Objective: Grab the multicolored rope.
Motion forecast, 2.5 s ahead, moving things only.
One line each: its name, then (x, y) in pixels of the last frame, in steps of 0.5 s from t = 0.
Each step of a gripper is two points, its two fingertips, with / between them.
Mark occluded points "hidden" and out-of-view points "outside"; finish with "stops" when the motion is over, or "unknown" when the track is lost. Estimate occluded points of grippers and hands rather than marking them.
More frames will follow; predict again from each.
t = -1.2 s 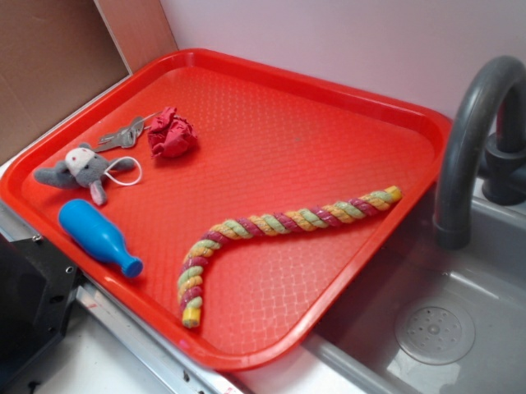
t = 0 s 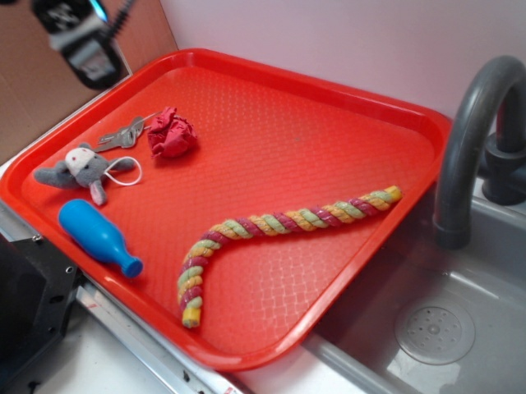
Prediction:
multicolored rope: (265, 226) (265, 226) (265, 226) (265, 226) (264, 232) (248, 190)
robot's right gripper: (100, 29)/(113, 65) (209, 115)/(224, 161) (247, 183)/(263, 233) (267, 216)/(279, 266) (276, 229)/(283, 258) (246, 204)/(255, 224)

